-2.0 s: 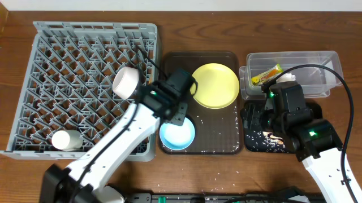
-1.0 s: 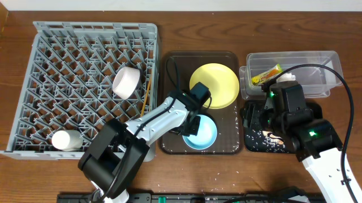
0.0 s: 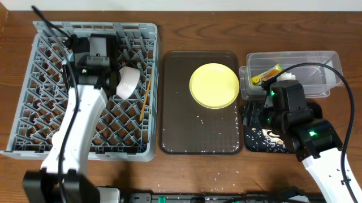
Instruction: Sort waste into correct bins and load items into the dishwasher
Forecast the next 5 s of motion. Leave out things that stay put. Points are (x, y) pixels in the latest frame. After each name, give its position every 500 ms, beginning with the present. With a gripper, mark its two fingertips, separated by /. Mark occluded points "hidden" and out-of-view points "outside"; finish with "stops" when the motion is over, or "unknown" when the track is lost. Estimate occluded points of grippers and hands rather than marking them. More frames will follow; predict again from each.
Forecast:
light blue bowl: hidden (91, 74) (91, 75) (88, 76) (86, 76) (85, 77) (84, 80) (93, 78) (102, 84) (106, 87) (107, 87)
robot's left gripper: (68, 62)/(69, 62) (77, 67)/(78, 67) (86, 67)/(88, 67) (78, 69)/(79, 69) (75, 67)/(76, 67) (80, 72)/(81, 72) (78, 71)/(79, 71) (92, 71)/(93, 71) (100, 75)/(109, 77) (129, 75)/(149, 79) (176, 83)/(196, 92)

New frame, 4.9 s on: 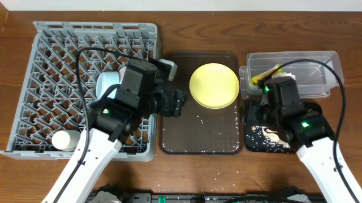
yellow plate: (214, 86) (214, 86) (214, 86) (214, 86) (214, 89) (212, 104) (212, 104) (199, 99) (177, 89) (155, 79) (135, 81)
robot's left gripper: (172, 81)/(193, 90) (181, 95)/(197, 99) (185, 86)/(201, 90) (194, 90)/(209, 93) (199, 90)/(200, 90) (189, 86)/(190, 86) (184, 84)/(195, 88) (192, 96)/(200, 98) (200, 101)/(201, 101) (168, 75)/(169, 75) (72, 73)/(73, 72)
robot's right gripper: (241, 107)/(256, 110) (230, 104)/(243, 107) (220, 114)/(231, 115) (237, 111)/(258, 112) (237, 115)/(258, 116) (238, 115)/(258, 117) (237, 114)/(258, 116) (237, 116)/(259, 117) (237, 117)/(257, 118) (237, 117)/(257, 119) (238, 115)/(259, 117)

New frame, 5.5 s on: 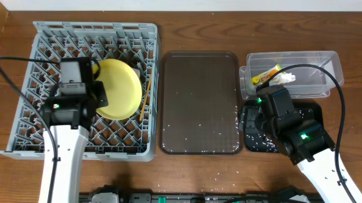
yellow plate: (116, 89) (124, 93) (134, 96) hidden (137, 95) stops
robot's left gripper: (88, 82)/(89, 81) (97, 84)/(98, 84) (107, 85)/(108, 85) (126, 83)/(137, 85) (135, 81)/(156, 86) (123, 87)/(156, 96) (123, 87)/(158, 96) stops
robot's right gripper: (240, 113)/(262, 115) (240, 113)/(262, 115) (241, 115)/(262, 117) (241, 114)/(262, 117) (241, 114)/(262, 116) (238, 111)/(268, 107) (240, 120)/(271, 110) (254, 128)/(286, 114) (249, 126)/(280, 114) (245, 124)/(275, 113) (245, 124)/(275, 113)

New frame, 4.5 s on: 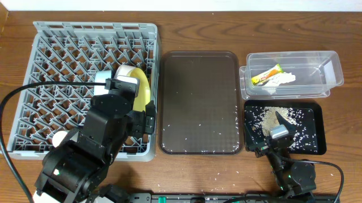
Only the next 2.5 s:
robot's left gripper: (123, 87)/(158, 96) (123, 87)/(158, 96) (104, 76)/(140, 78) (84, 104)/(118, 102) (95, 111)/(125, 109) (98, 112)/(127, 110)

